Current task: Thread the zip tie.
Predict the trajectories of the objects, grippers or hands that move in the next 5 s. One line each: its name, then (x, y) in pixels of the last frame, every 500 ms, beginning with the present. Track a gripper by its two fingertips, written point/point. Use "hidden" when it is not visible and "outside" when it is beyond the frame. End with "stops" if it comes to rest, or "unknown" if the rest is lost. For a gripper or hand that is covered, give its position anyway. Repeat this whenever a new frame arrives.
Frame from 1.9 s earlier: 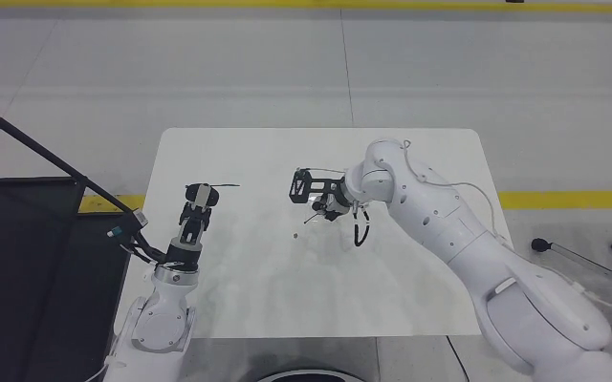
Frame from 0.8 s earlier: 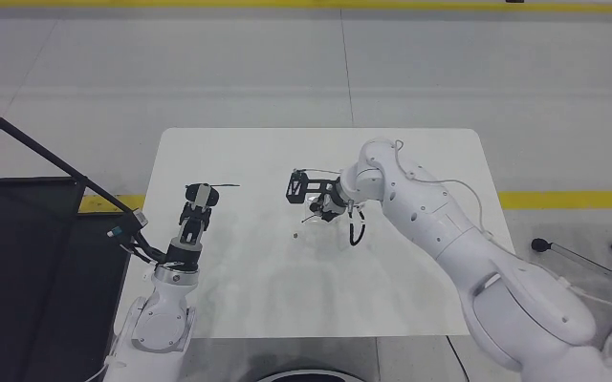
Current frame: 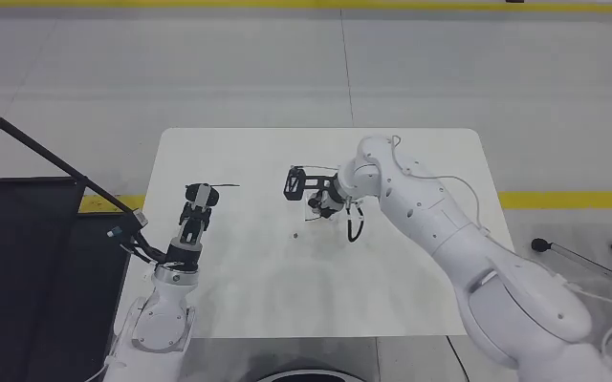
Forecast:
robot's right gripper: (312, 215)/(313, 207) (308, 211)/(309, 203) (302, 229)/(305, 212) (304, 232)/(310, 213) (304, 230)/(310, 214) (303, 228)/(308, 214) (303, 226)/(307, 215) (305, 218)/(305, 218) (305, 217)/(306, 216) (309, 214)/(309, 213) (313, 212)/(314, 211)

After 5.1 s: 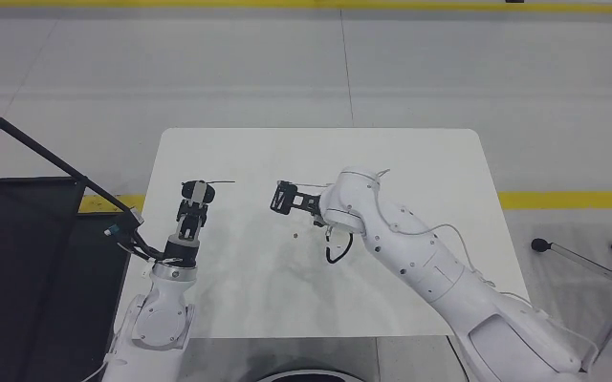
black zip tie: (208, 181) (208, 181) (216, 182) (255, 185) (276, 185) (290, 188) (307, 195) (322, 204) (331, 212) (332, 220) (332, 223)
black zip tie: hidden hidden (326, 191) (335, 183) (336, 183) (340, 182) (340, 190) (339, 203) (340, 210) (346, 209) (350, 206)
robot's left gripper: (201, 180)/(201, 180) (201, 180)/(201, 180) (205, 180)/(205, 180) (252, 180)/(252, 180) (272, 180)/(272, 180) (287, 184)/(287, 184) (319, 196)/(319, 196) (325, 198)/(325, 198) (335, 201)/(335, 202) (337, 217)/(337, 217) (335, 217)/(336, 217)
robot's right gripper: (315, 211)/(315, 210) (316, 200)/(317, 200) (314, 183)/(314, 183) (328, 180)/(328, 179) (334, 184)/(334, 183) (333, 184)/(333, 183) (338, 200)/(339, 200) (338, 214)/(338, 213) (339, 212)/(339, 211) (343, 213)/(343, 212) (349, 207)/(349, 206)

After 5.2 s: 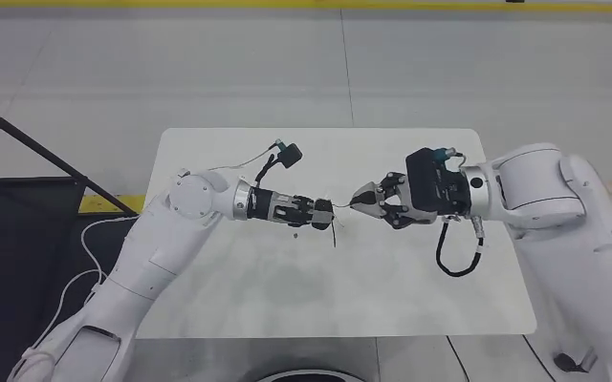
black zip tie: (351, 204) (349, 203) (349, 202) (347, 193) (346, 184) (344, 179) (340, 180) (337, 189) (333, 201) (331, 212) (333, 215)
robot's right gripper: (349, 206)/(349, 205) (348, 205)/(348, 204) (349, 203)/(349, 202) (349, 198)/(349, 197) (348, 183)/(348, 183) (349, 174)/(349, 174) (346, 180)/(346, 179) (339, 202)/(339, 201) (333, 218)/(333, 217) (333, 227)/(333, 226) (336, 228)/(336, 228)

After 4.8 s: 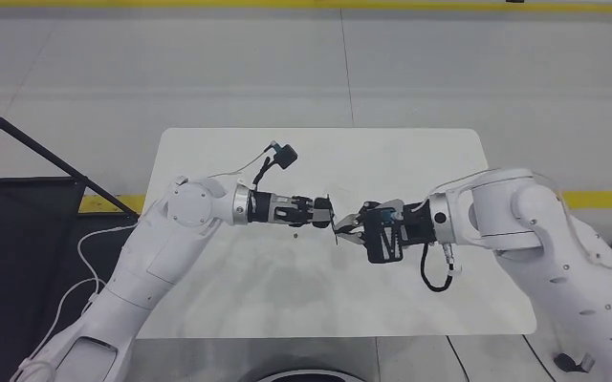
black zip tie: (333, 222) (333, 224) (333, 227) (336, 227) (336, 218) (333, 198) (340, 189) (345, 191) (346, 193) (348, 195) (357, 195)
black zip tie: (332, 216) (334, 214) (337, 209) (340, 197) (336, 205) (328, 192) (332, 185) (335, 185) (336, 187) (337, 187) (343, 189)
robot's left gripper: (335, 214)/(335, 214) (337, 222)/(337, 222) (335, 219)/(335, 219) (339, 220)/(339, 220) (339, 215)/(339, 215) (331, 190)/(332, 190) (342, 183)/(342, 184) (346, 184)/(346, 184) (347, 186)/(347, 186) (346, 188)/(346, 188) (320, 170)/(329, 190)
robot's right gripper: (334, 234)/(334, 233) (337, 219)/(337, 219) (341, 196)/(341, 195) (345, 192)/(345, 191) (340, 202)/(340, 201) (362, 229)/(375, 170) (357, 233)/(374, 174) (347, 216)/(358, 187) (343, 211)/(348, 196) (346, 201)/(346, 201) (355, 199)/(355, 199)

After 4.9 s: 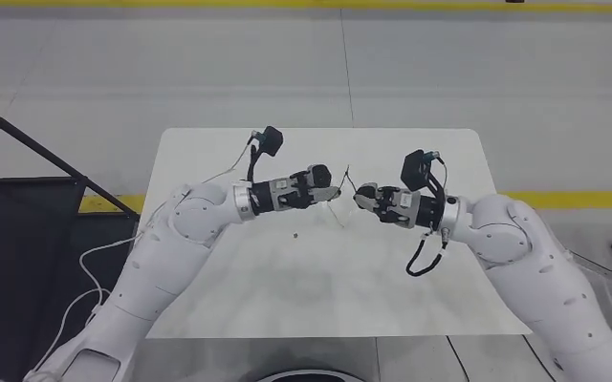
black zip tie: (357, 192) (360, 209) (358, 209) (355, 211) (353, 213) (352, 215) (356, 215) (361, 215) (361, 221) (360, 229) (356, 232)
black zip tie: (341, 184) (348, 207) (347, 207) (345, 209) (342, 211) (339, 211) (333, 200) (326, 189) (333, 190) (343, 193) (342, 196)
robot's left gripper: (327, 173)/(339, 194) (319, 185)/(312, 183) (321, 186)/(314, 181) (337, 186)/(336, 181) (344, 188)/(343, 186) (342, 185)/(342, 185) (330, 173)/(330, 173) (320, 170)/(320, 170) (315, 171)/(315, 171) (337, 193)/(329, 188) (342, 199)/(329, 189)
robot's right gripper: (353, 196)/(353, 196) (356, 214)/(356, 214) (354, 215)/(354, 215) (349, 221)/(349, 220) (347, 221)/(347, 220) (348, 218)/(348, 218) (355, 221)/(355, 220) (362, 226)/(361, 225) (369, 230)/(369, 230) (359, 238)/(359, 238) (353, 238)/(353, 238)

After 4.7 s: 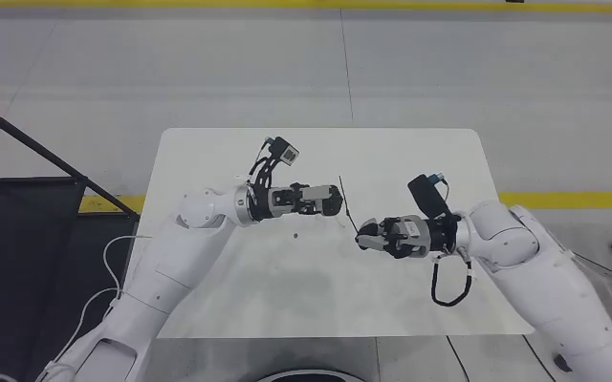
black zip tie: (358, 232) (355, 232) (353, 229) (352, 223) (352, 221) (351, 219) (350, 215) (348, 206) (345, 204) (358, 212) (357, 213)
black zip tie: (344, 197) (340, 196) (334, 193) (326, 187) (322, 185) (322, 185) (326, 185) (331, 178) (328, 176) (341, 189) (339, 196)
robot's left gripper: (340, 199)/(327, 190) (344, 197)/(335, 190) (340, 190)/(340, 190) (330, 183)/(330, 183) (324, 178)/(324, 178) (322, 178)/(322, 178) (323, 186)/(309, 176) (287, 171)/(264, 159) (283, 172)/(259, 159) (278, 169)/(263, 152) (277, 169)/(262, 151)
robot's right gripper: (355, 239)/(355, 238) (351, 239)/(351, 239) (351, 237)/(351, 236) (354, 235)/(354, 235) (357, 233)/(357, 233) (357, 234)/(357, 234) (356, 224)/(356, 223) (353, 212)/(353, 211) (351, 209)/(351, 208) (368, 215)/(368, 214) (365, 217)/(365, 216)

